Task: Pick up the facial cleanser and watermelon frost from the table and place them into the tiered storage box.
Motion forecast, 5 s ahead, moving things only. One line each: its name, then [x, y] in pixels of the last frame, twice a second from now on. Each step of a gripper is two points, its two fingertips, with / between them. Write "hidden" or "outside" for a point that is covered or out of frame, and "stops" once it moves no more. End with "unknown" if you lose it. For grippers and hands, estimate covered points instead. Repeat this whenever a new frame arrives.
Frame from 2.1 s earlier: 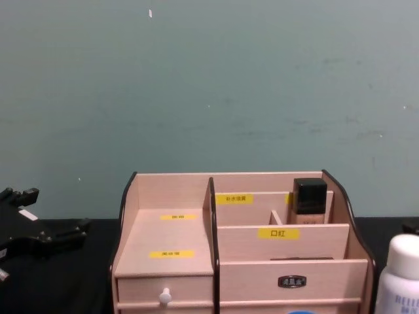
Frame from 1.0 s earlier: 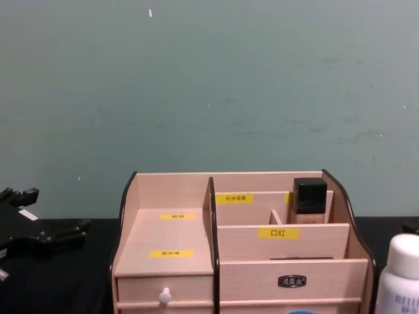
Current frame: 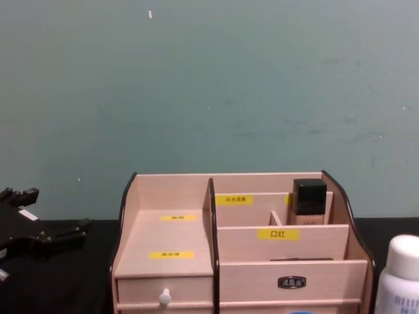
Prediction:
white spray bottle: [400, 310] [400, 310] [400, 310] [400, 310] [400, 310] [400, 310] [400, 310] [395, 311] [395, 311] [395, 298] [371, 222]
robot's right gripper: outside outside outside outside outside [365, 308]/[407, 271] [365, 308]/[405, 272] [372, 300]/[397, 278] [372, 299]/[397, 277] [373, 283]/[398, 263] [365, 220]/[391, 202]

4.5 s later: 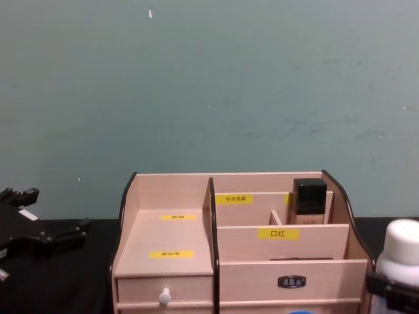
white spray bottle: [395, 298] [371, 222] [342, 157] [297, 146] [274, 150] [267, 153] [263, 156] [261, 159] [262, 162] [262, 169] [260, 180]
robot's right gripper: [373, 283]/[398, 263] [365, 220]/[391, 202] [316, 137]/[343, 122] [271, 129]/[298, 116] [251, 135]/[277, 123] [242, 140]/[268, 128] [241, 146]/[266, 134] [239, 144]/[264, 132] [240, 147]/[266, 135] [241, 154]/[266, 143] [240, 166]/[264, 155]

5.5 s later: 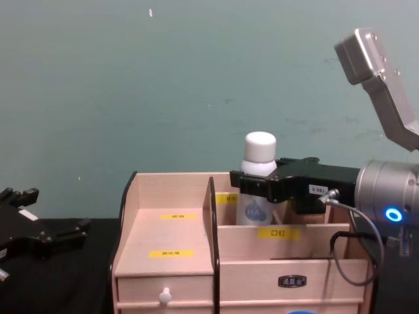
white spray bottle: [257, 192] [254, 201] stops
robot's right gripper: [236, 177]/[259, 166] [233, 178]/[262, 164] [231, 175]/[270, 156] [254, 167]/[293, 143] [288, 213]/[332, 176] outside/[363, 284] outside outside outside outside outside/[328, 313]

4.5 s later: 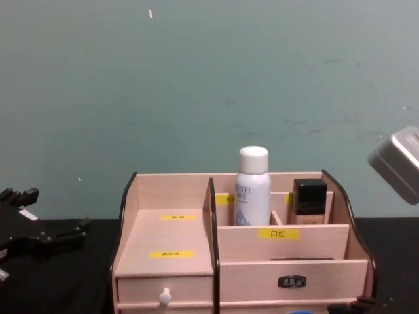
clear cream jar with blue lid: [299, 313] [299, 313] [299, 313] [299, 313] [298, 313] [296, 313] [291, 313] [290, 313] [288, 313] [280, 301] [241, 244]
robot's right gripper: outside outside/[328, 313] outside/[323, 313] outside outside outside outside outside outside [275, 310]/[306, 278] [227, 236]/[261, 207]

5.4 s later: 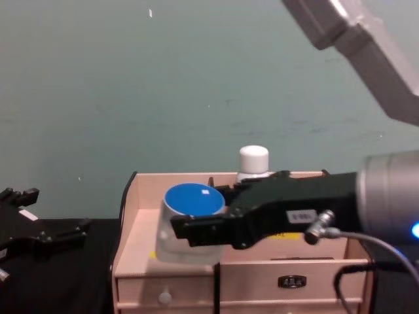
clear cream jar with blue lid: [191, 224] [178, 210] [178, 204] [174, 206] [171, 214] [171, 218] stops
robot's right gripper: [180, 225]/[215, 197] [169, 210]/[202, 186] [169, 202]/[201, 180] [164, 204]/[195, 183] [161, 215]/[191, 193] [161, 218]/[192, 196] [157, 223]/[198, 193] [169, 162]/[213, 135] [247, 61]/[300, 36] [380, 67]/outside [406, 159]/outside

